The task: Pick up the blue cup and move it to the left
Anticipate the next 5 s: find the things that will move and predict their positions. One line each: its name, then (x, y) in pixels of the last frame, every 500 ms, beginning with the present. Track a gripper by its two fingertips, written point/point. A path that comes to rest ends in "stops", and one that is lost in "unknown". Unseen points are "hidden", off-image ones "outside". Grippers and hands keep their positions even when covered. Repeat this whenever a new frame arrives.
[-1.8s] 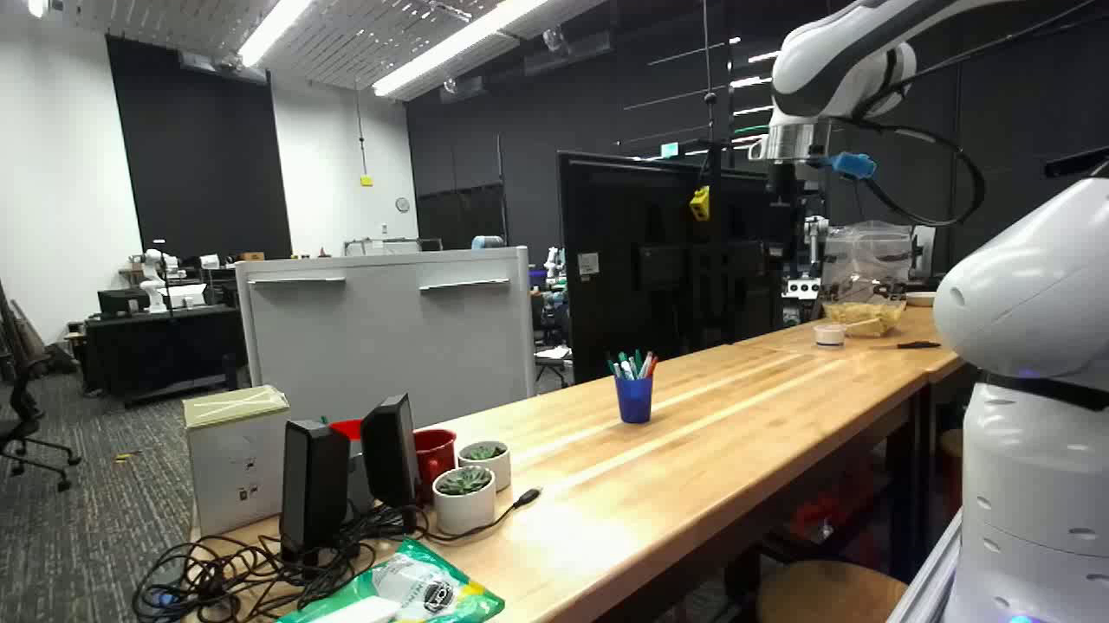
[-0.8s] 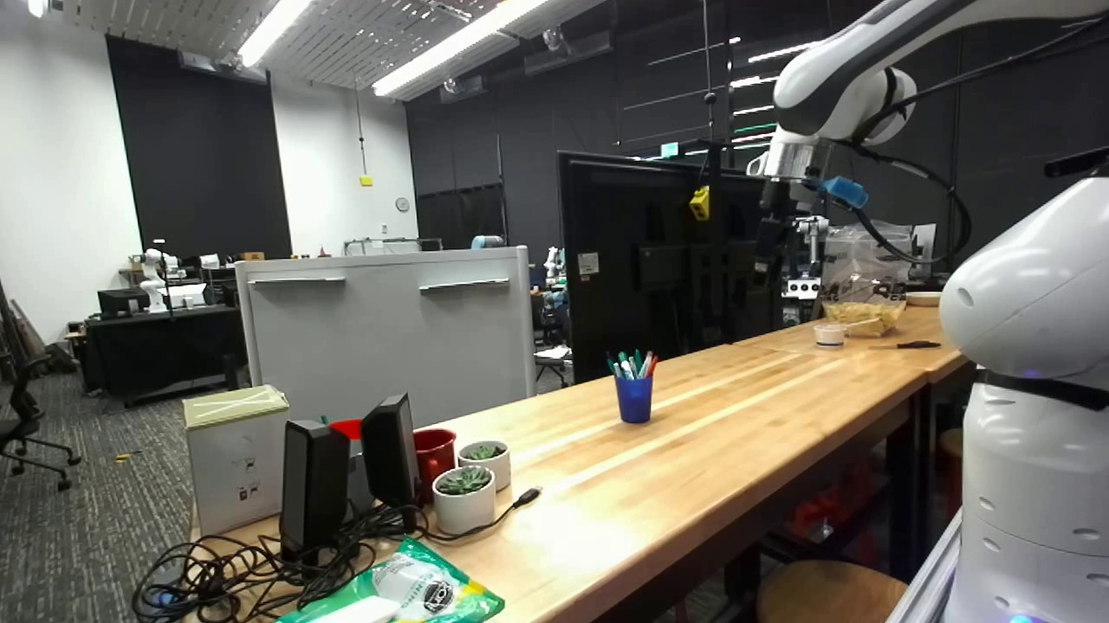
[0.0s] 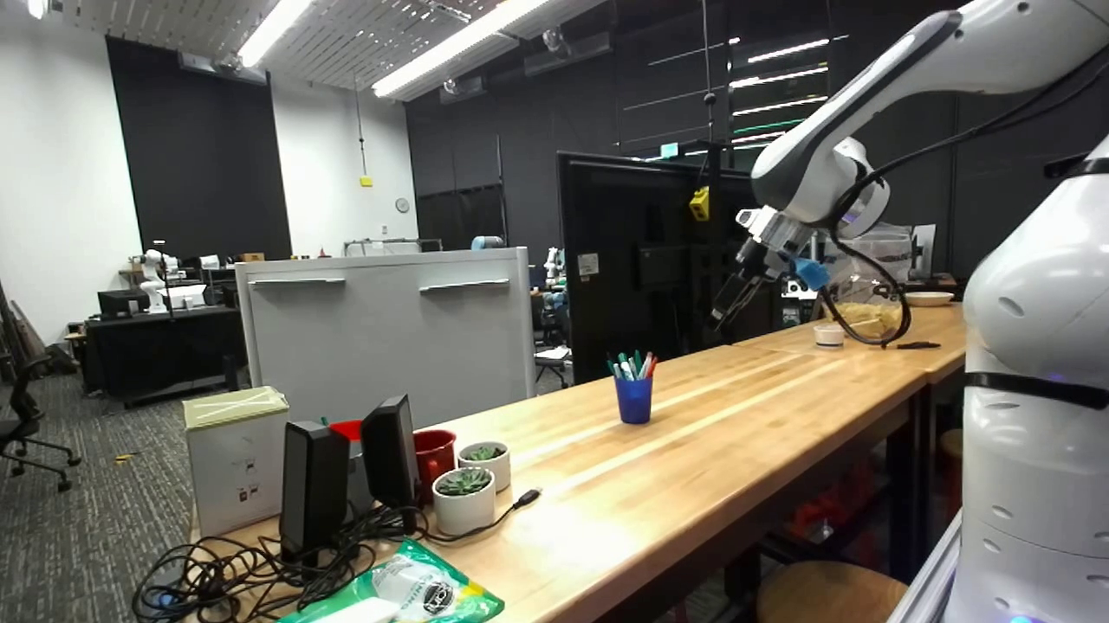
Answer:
blue cup with markers: (634, 396) (634, 396) (634, 396) (633, 396) (625, 394) (623, 394) (620, 393) (618, 393) (613, 395) (611, 392) (613, 376)
gripper: (720, 327)/(707, 334) (700, 366)/(685, 373) (689, 396)/(677, 403) (663, 399)/(653, 408) (645, 381)/(632, 393) (638, 380)/(623, 394) (631, 376)/(615, 389) (622, 388)/(606, 400) (617, 390)/(603, 400) (614, 387)/(601, 398) (610, 373)/(597, 384)

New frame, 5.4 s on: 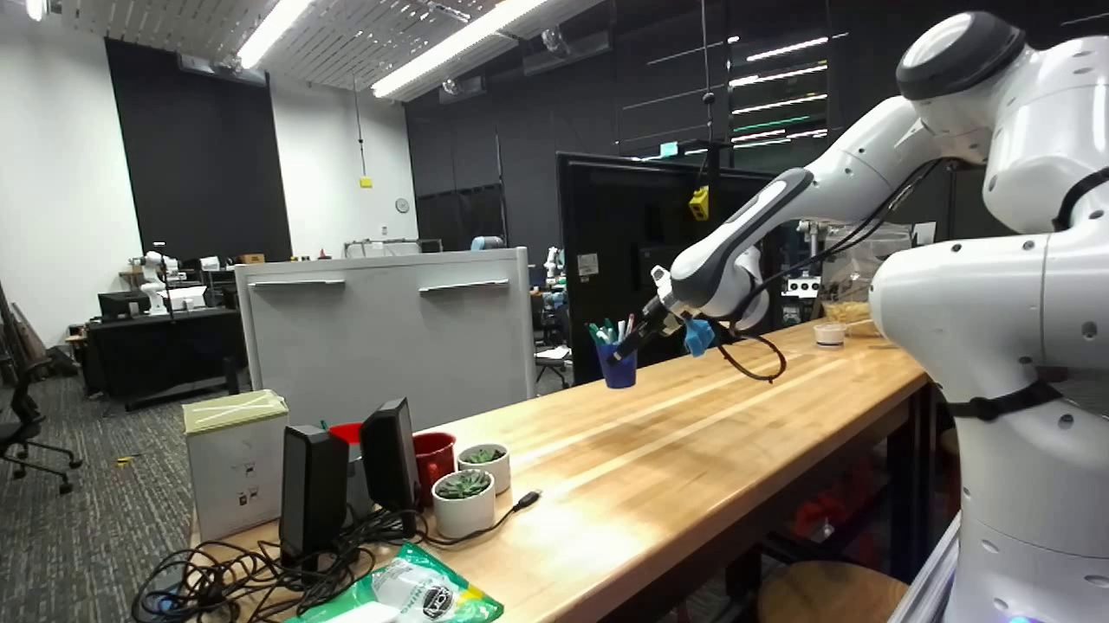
blue cup with markers: (617, 360) (624, 357) (624, 358) (624, 357) (626, 336) (646, 314) (667, 292) (690, 291) (702, 286) stops
gripper: (618, 358)/(607, 368) (626, 355)/(615, 365) (626, 356)/(615, 365) (626, 356)/(616, 366) (628, 335)/(616, 344) (645, 305)/(629, 312) (675, 290)/(656, 296) (699, 286)/(677, 292) (715, 279)/(692, 284) stops

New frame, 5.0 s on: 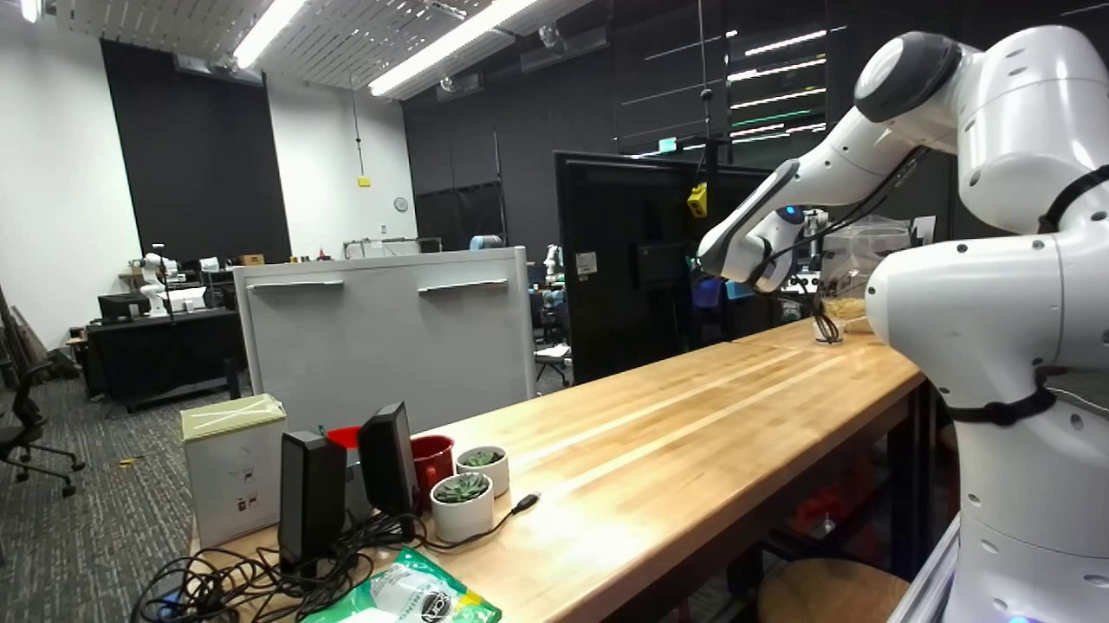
blue cup with markers: (705, 287) (720, 278) (742, 276) (773, 280) (801, 283) (797, 298) stops
gripper: (716, 282)/(692, 287) (734, 272)/(709, 276) (760, 271)/(733, 271) (791, 273)/(763, 271) (819, 262)/(791, 264) (814, 281)/(786, 284) (811, 296)/(783, 296) stops

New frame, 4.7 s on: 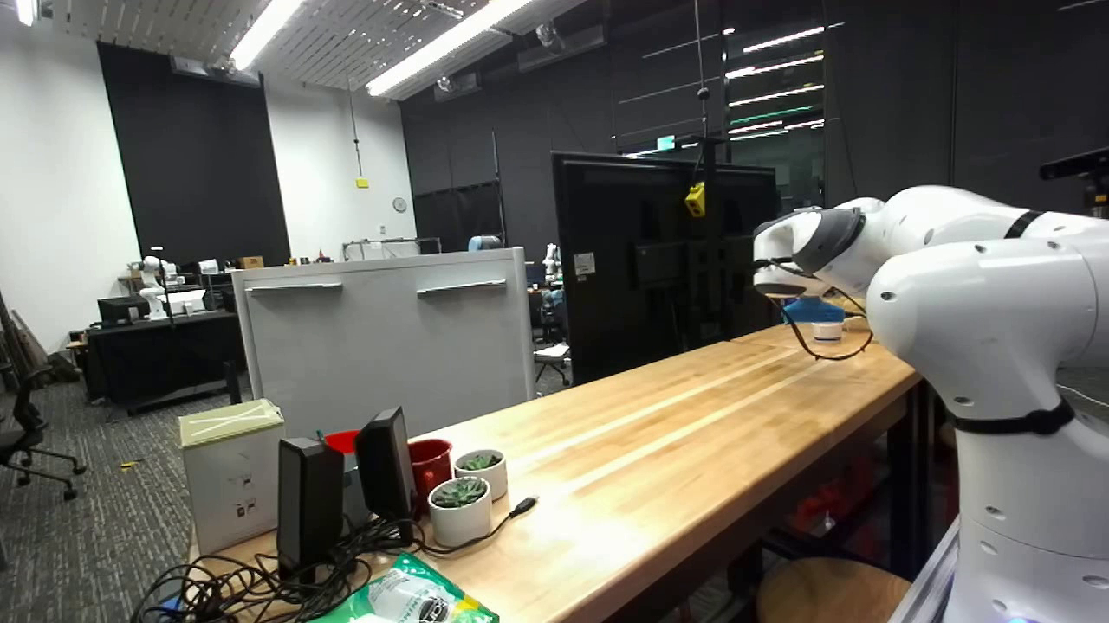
blue cup with markers: (797, 306) (797, 306) (797, 306) (797, 306) (797, 306) (798, 310) (800, 317) (804, 327) (810, 336) (813, 341) (816, 344)
gripper: (811, 296)/(783, 296) (811, 296)/(783, 296) (811, 296)/(783, 296) (811, 295)/(783, 296) (811, 295)/(783, 296) (811, 295)/(783, 296) (810, 304)/(782, 305) (819, 324)/(791, 324) (825, 332)/(796, 332) (827, 337)/(798, 338) (835, 343)/(805, 343)

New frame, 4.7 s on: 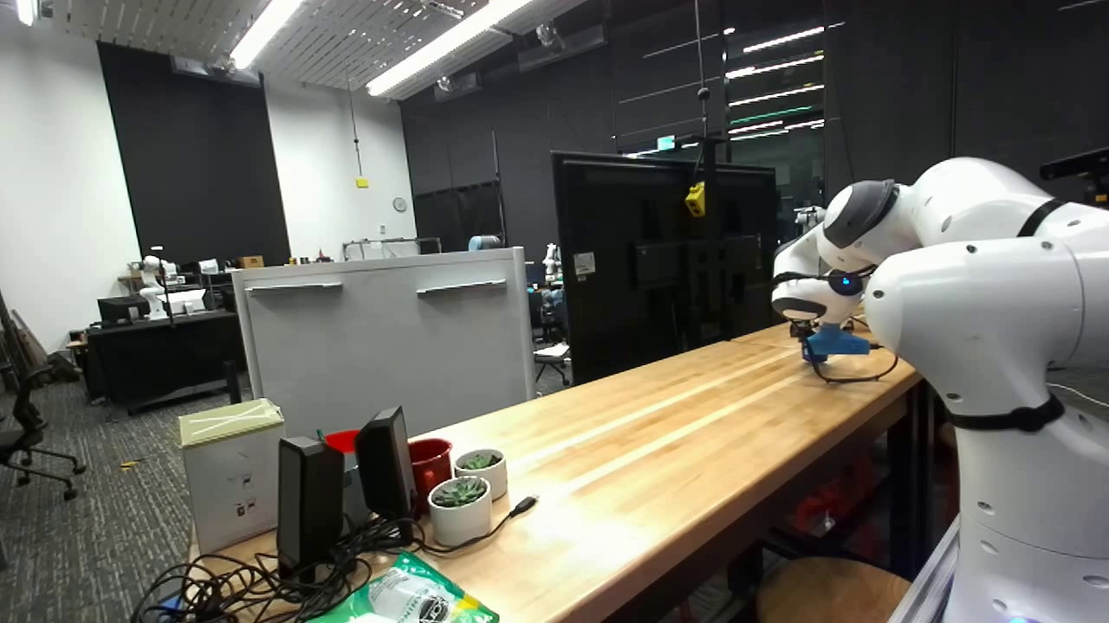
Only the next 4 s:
gripper: (829, 340)/(800, 340) (835, 343)/(806, 343) (835, 343)/(806, 343) (836, 341)/(802, 342) (825, 330)/(791, 331) (817, 306)/(784, 308) (807, 283)/(776, 286) (791, 261)/(760, 267) (780, 251)/(750, 259)

